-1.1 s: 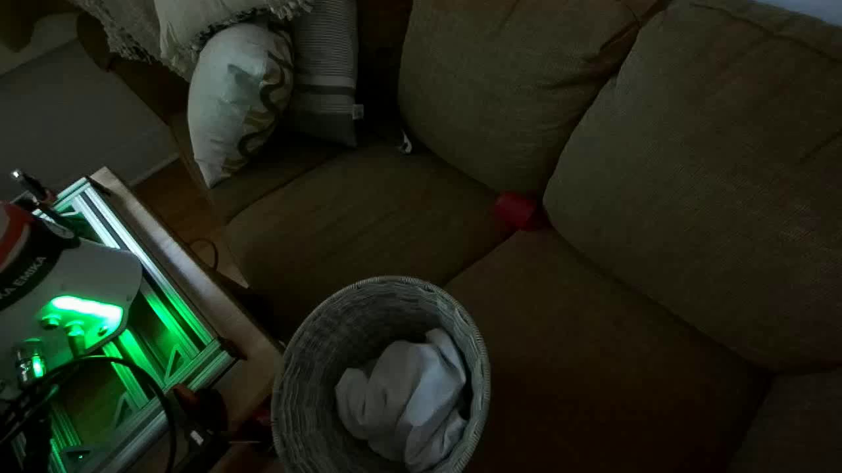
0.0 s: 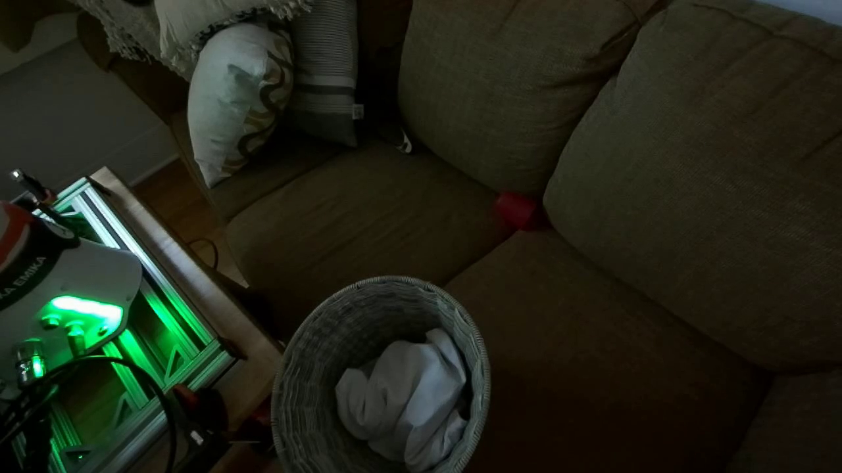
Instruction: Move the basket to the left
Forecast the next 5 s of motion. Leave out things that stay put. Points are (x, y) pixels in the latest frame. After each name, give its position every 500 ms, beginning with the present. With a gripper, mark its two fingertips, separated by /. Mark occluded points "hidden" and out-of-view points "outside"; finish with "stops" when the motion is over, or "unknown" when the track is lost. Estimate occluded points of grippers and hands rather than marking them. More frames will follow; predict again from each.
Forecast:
gray wicker basket with white cloth: (382, 380) (382, 380) (382, 380) (382, 380) (382, 380) (382, 378) (382, 374) (382, 366) (388, 308) (391, 218) (379, 183)
gripper: outside (380, 166)/(353, 119) (363, 264)/(360, 206) (390, 317)/(397, 262) (402, 319)/(408, 267) (410, 308)/(416, 265) (394, 299)/(396, 284) (378, 292)/(379, 287) (372, 256)/(370, 252) (339, 166)/(336, 166) (328, 145)/(325, 146)

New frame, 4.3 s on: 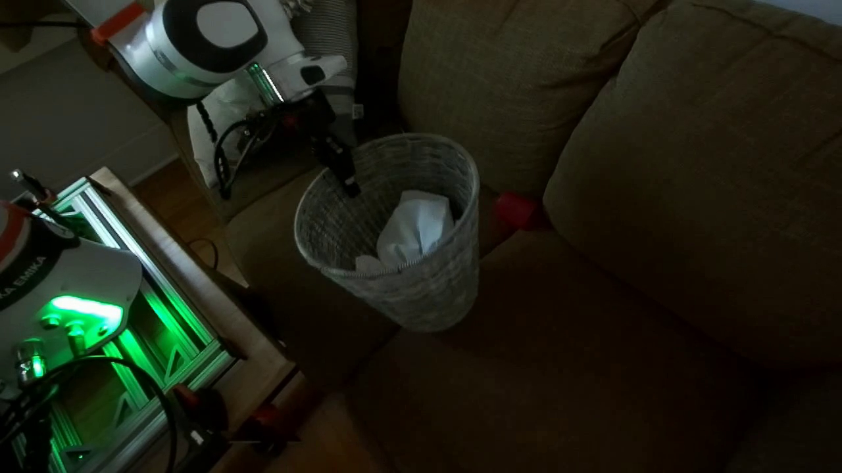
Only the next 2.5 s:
gray wicker basket with white cloth: (395, 230) (383, 195) (371, 160) (346, 125) (334, 116) (337, 115)
gripper: (354, 192)/(352, 191) (326, 143)/(323, 144) (327, 147)/(324, 148) (293, 122)/(289, 124) (284, 118)/(280, 120) (301, 85)/(282, 100)

